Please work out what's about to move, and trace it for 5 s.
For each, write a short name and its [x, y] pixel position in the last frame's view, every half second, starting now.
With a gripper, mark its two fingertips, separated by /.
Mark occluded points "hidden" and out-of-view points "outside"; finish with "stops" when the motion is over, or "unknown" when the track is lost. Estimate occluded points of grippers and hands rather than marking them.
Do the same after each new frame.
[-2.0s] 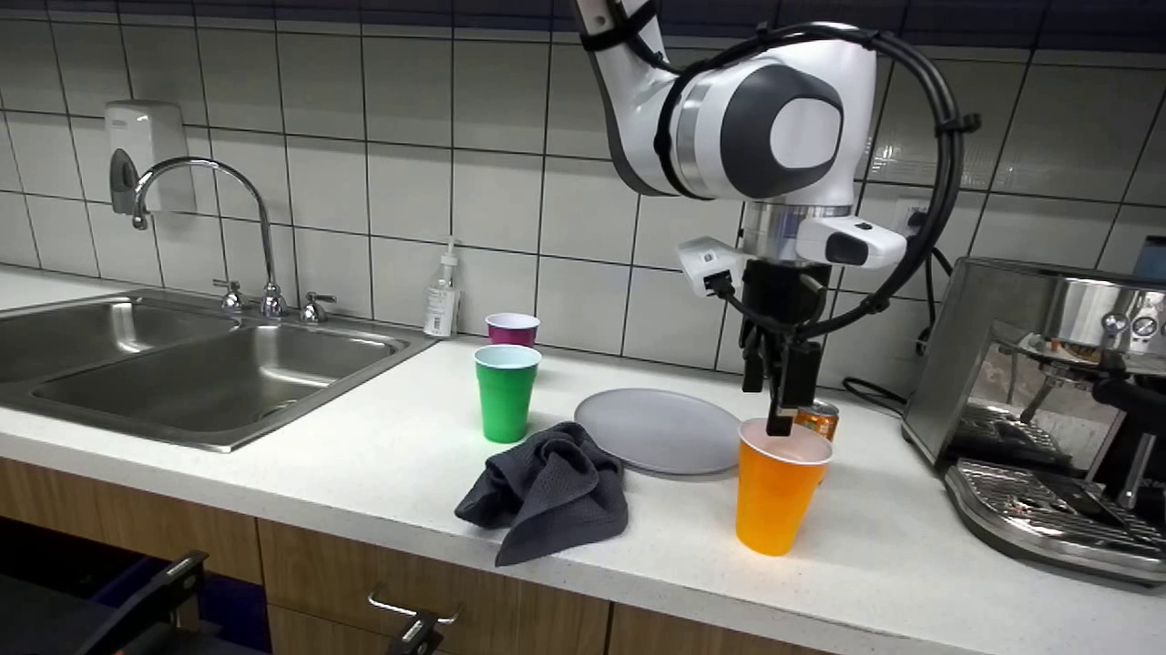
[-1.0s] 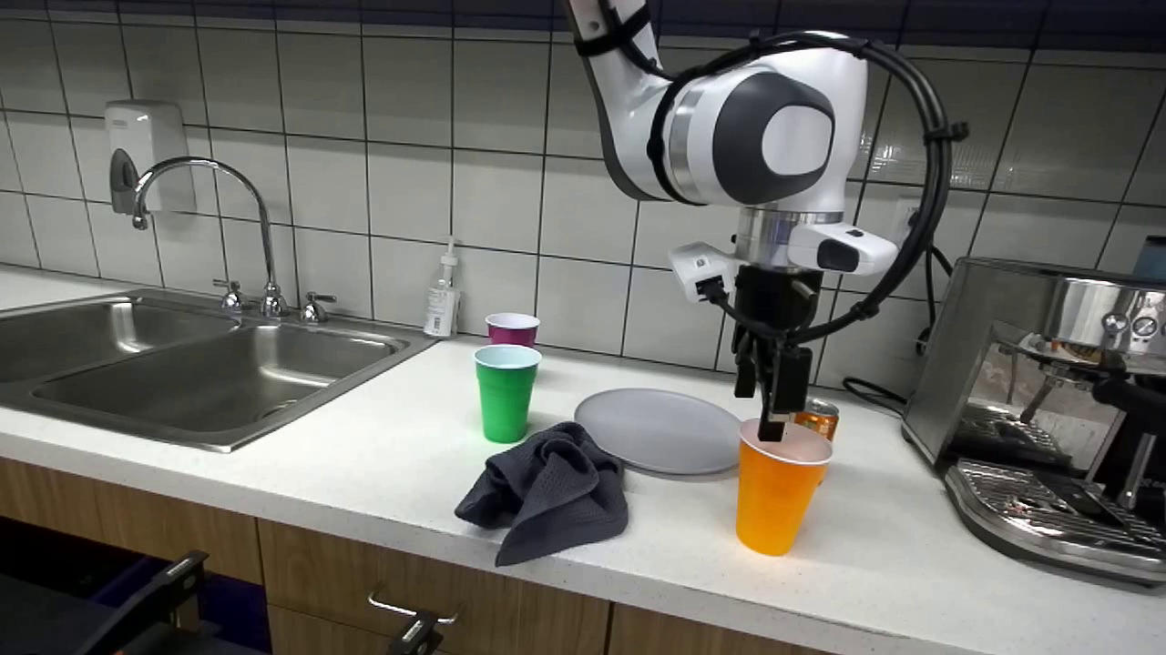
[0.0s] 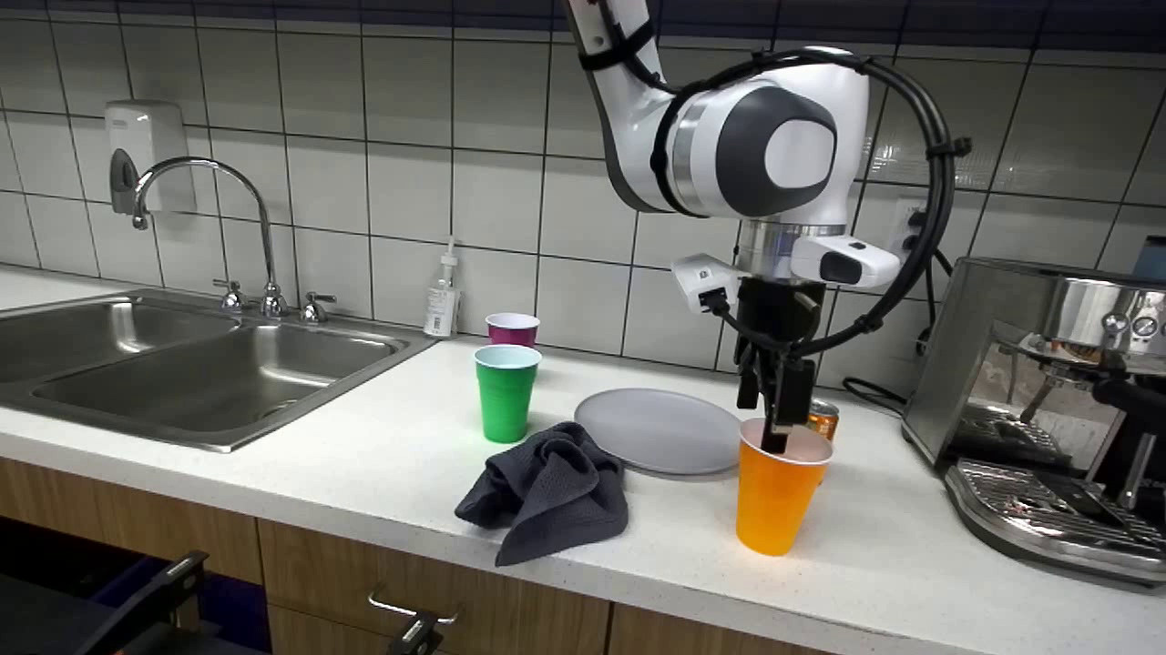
orange plastic cup: [780, 486] [781, 486] [783, 486] [782, 480] [774, 449] [766, 421] [756, 406] [746, 406] [737, 407] [727, 408] [720, 410]
gripper: [775, 453]/[746, 412] [777, 458]/[751, 422] [772, 451]/[764, 440] [774, 445]/[773, 443] [765, 414]/[763, 412] [754, 387]/[752, 385] [741, 372]/[739, 371] [725, 372]/[723, 370] [719, 379]/[717, 378] [713, 380]/[711, 379] [708, 381]/[706, 380]

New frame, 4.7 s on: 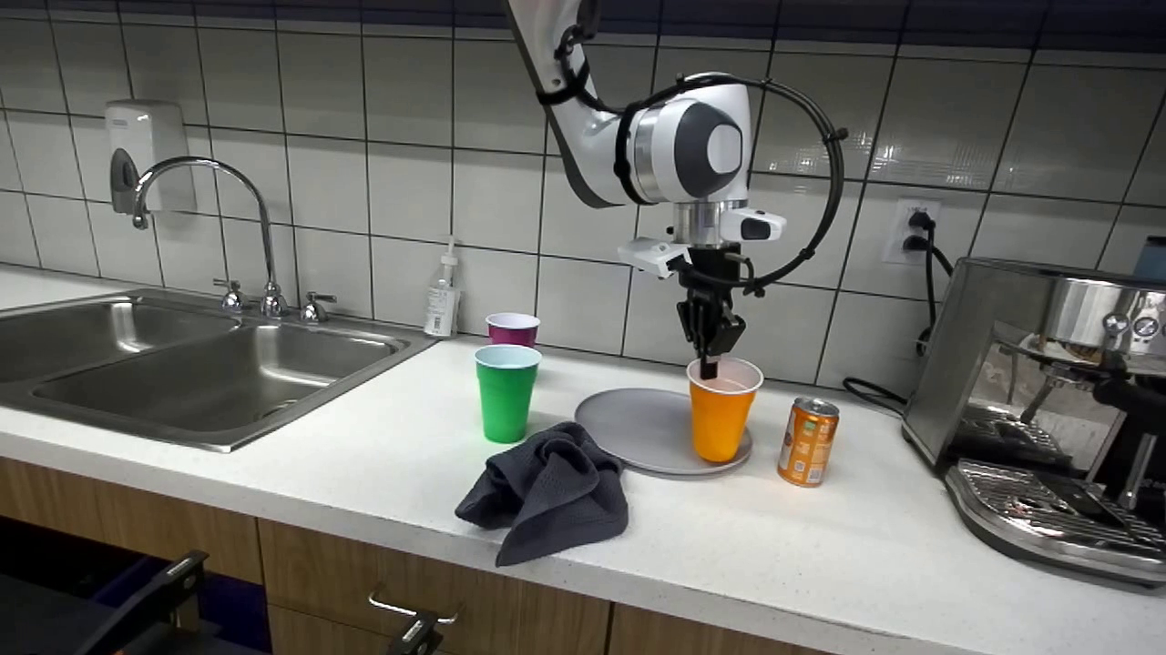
gripper: [709, 380]/[707, 379] [707, 384]/[705, 383] [707, 389]/[700, 384] [715, 385]/[688, 369] [719, 378]/[685, 359] [715, 357]/[681, 337] [700, 336]/[664, 316] [665, 336]/[625, 316] [631, 341]/[589, 320] [590, 348]/[544, 327] [562, 359]/[515, 337]

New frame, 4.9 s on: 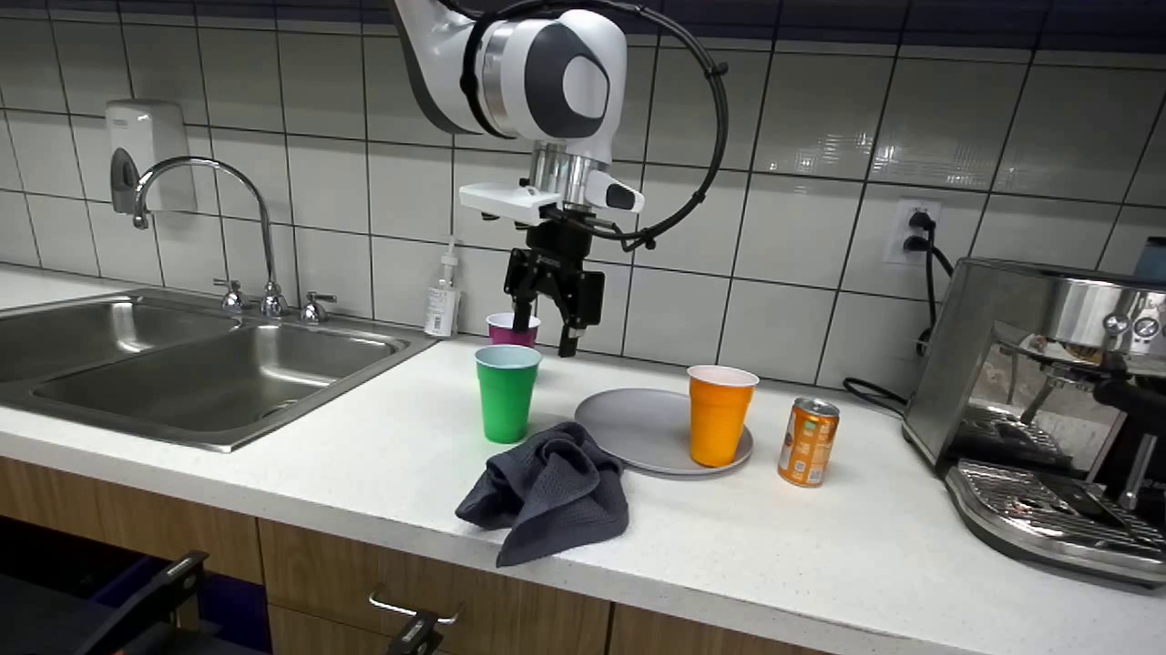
green plastic cup: [507, 391] [507, 391] [507, 391] [507, 391] [507, 391] [507, 391] [507, 390] [510, 382] [514, 374] [521, 362] [540, 354]
gripper: [567, 356]/[520, 335] [550, 366]/[503, 344] [547, 371]/[500, 349] [546, 382]/[501, 360] [545, 390]/[503, 367] [540, 395]/[503, 373] [530, 395]/[514, 385] [525, 384]/[523, 383] [529, 371]/[527, 370] [534, 349]/[532, 348] [552, 344]/[550, 342]

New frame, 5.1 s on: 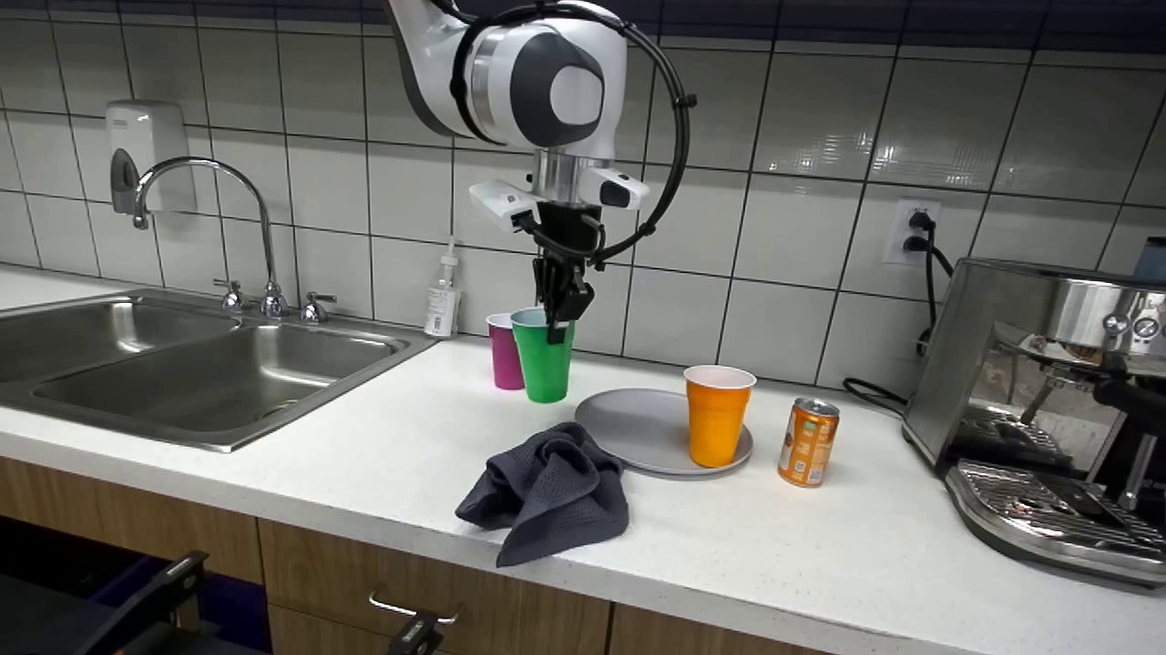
green plastic cup: [543, 353] [574, 353] [594, 369] [606, 388] [612, 395] [618, 397] stops
gripper: [555, 344]/[553, 342] [581, 346]/[579, 344] [602, 360]/[601, 358] [609, 382]/[609, 380] [613, 387]/[613, 385] [620, 391]/[620, 389] [623, 395]/[622, 392] [627, 400]/[622, 378] [632, 387]/[625, 352] [625, 362]/[616, 328] [594, 340]/[582, 309]

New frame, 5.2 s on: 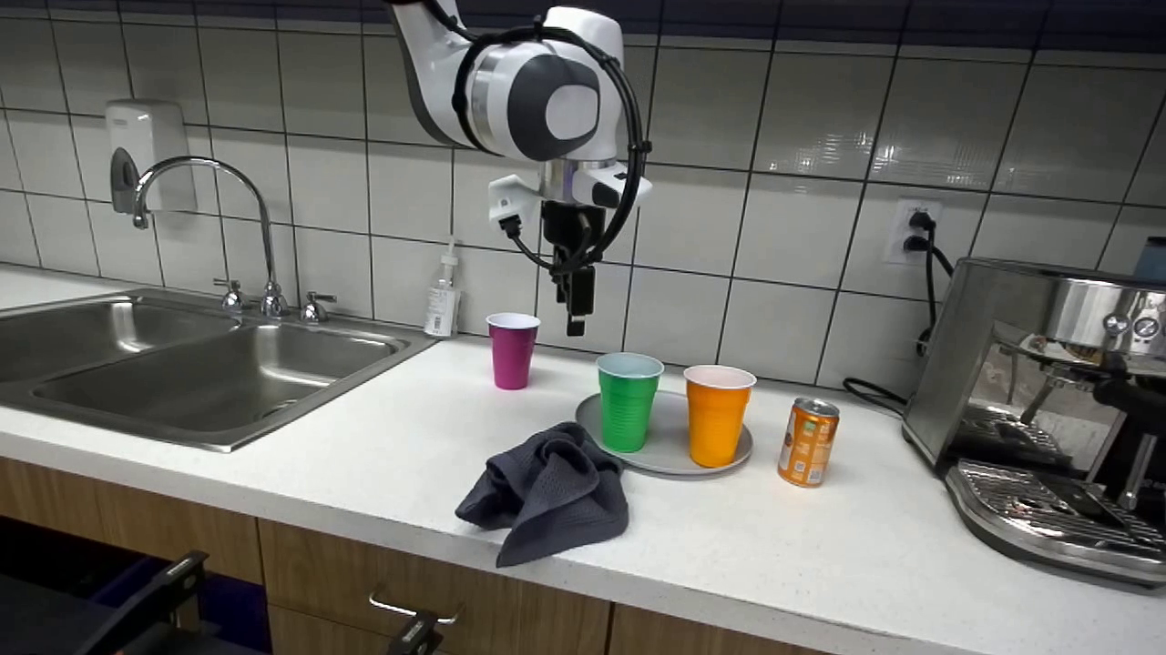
gripper: [577, 335]/[563, 304] [539, 327]/[521, 298] [525, 326]/[505, 299] [522, 324]/[502, 297] [526, 329]/[506, 302] [533, 334]/[511, 307] [539, 328]/[515, 304] [539, 331]/[514, 308] [542, 335]/[516, 314] [543, 342]/[517, 322] [543, 348]/[517, 329]

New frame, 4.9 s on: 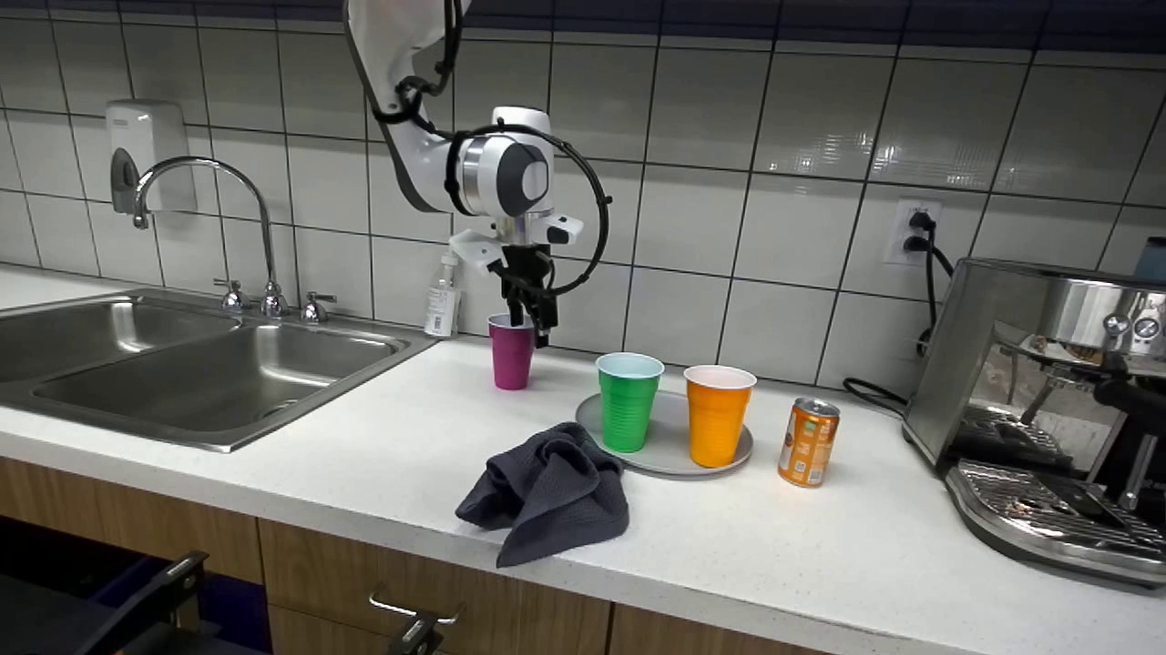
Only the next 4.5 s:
purple plastic cup: [512, 349] [515, 349] [517, 349] [519, 349] [523, 344] [543, 336] [570, 331] [591, 329] [610, 327] [627, 326]
gripper: [542, 346]/[516, 327] [541, 351]/[522, 337] [534, 348]/[530, 346] [533, 345]/[532, 344] [538, 339]/[537, 338] [558, 333]/[557, 333] [583, 329]/[583, 328] [605, 327]/[604, 326] [625, 324]/[624, 323] [645, 324]/[644, 324]

